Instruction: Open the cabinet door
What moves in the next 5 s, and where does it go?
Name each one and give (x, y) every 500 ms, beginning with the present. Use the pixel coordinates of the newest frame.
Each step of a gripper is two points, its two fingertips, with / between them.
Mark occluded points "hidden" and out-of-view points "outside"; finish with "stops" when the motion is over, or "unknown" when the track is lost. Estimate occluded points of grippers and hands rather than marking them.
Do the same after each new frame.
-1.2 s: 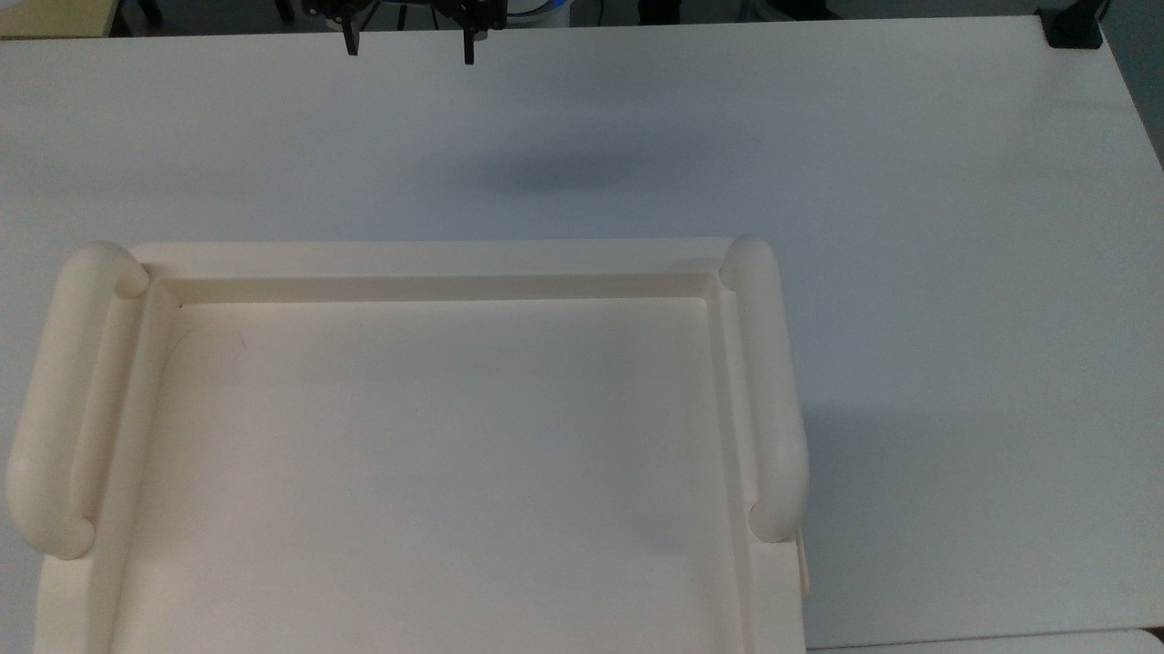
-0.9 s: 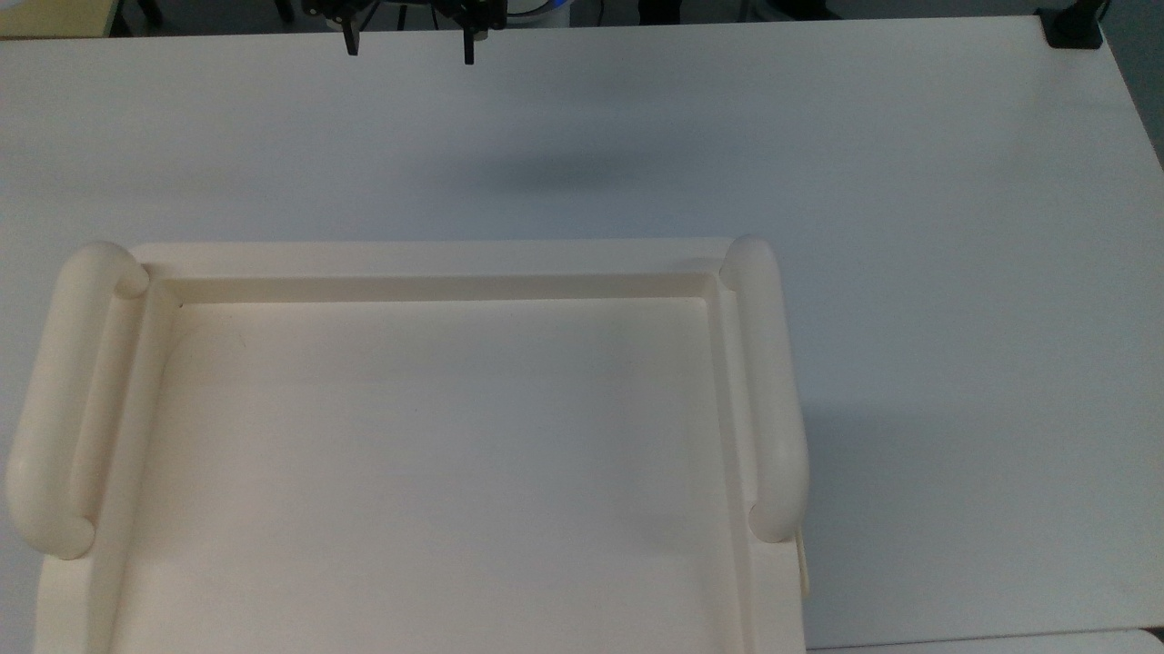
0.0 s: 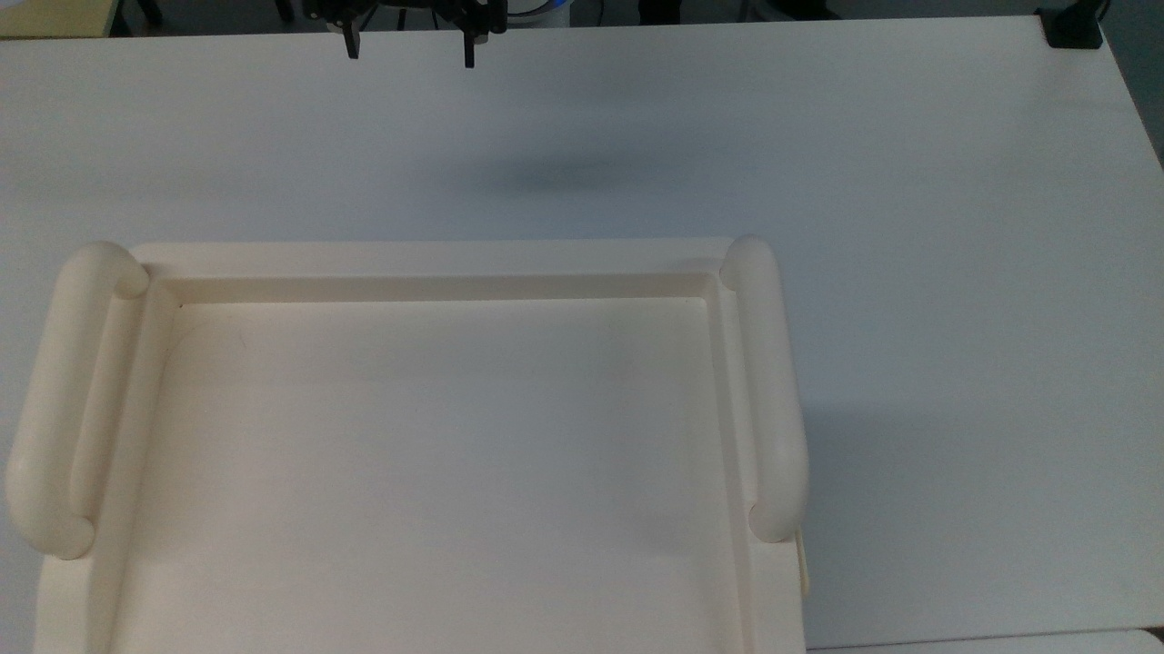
gripper: (366, 54)/(471, 62) (367, 86)/(472, 94) (373, 146)/(485, 150) (463, 187)/(587, 181) (563, 255)/(695, 247) (567, 293)/(698, 287) (574, 300)/(684, 295) (601, 304)/(690, 300) (606, 312)/(664, 310) (609, 307)/(631, 307) (592, 302)/(647, 301)

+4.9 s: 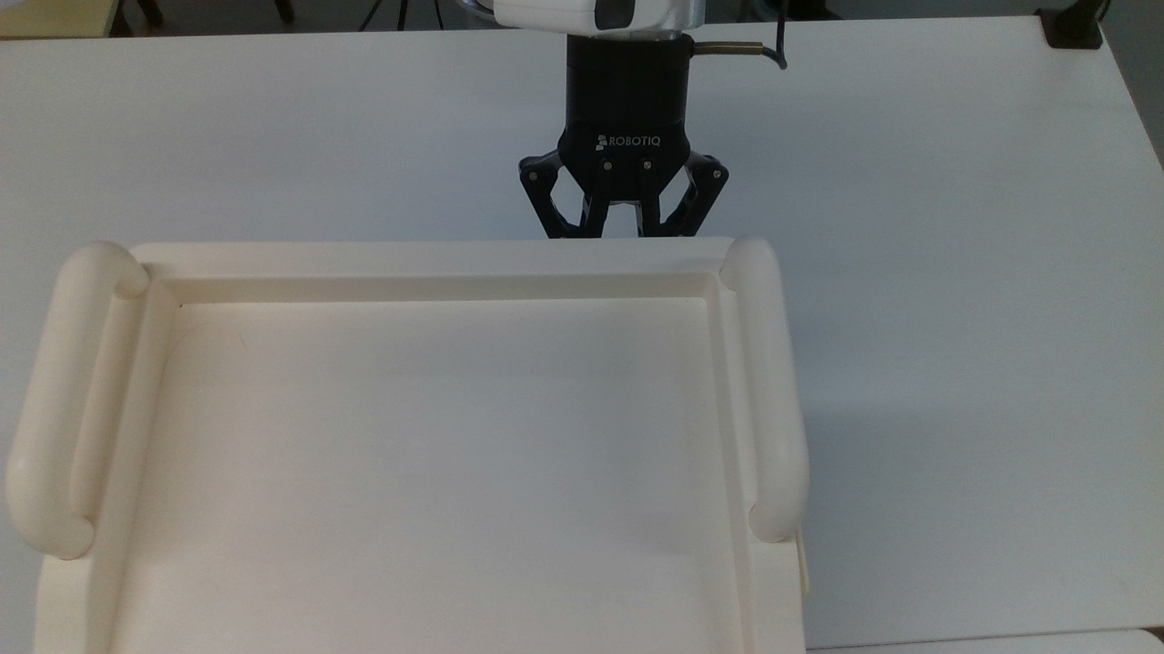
white cabinet door: hidden hidden hidden hidden hidden (451, 296) (422, 250) (395, 226) (367, 211) (310, 199) (231, 195)
gripper: (597, 304)/(640, 303) (597, 299)/(650, 299) (606, 307)/(661, 308) (620, 317)/(648, 318) (626, 317)/(645, 318) (609, 250)/(630, 251) (523, 91)/(629, 100) outside/(631, 2) (511, 105)/(640, 110) (375, 85)/(497, 96) (398, 99)/(515, 104)

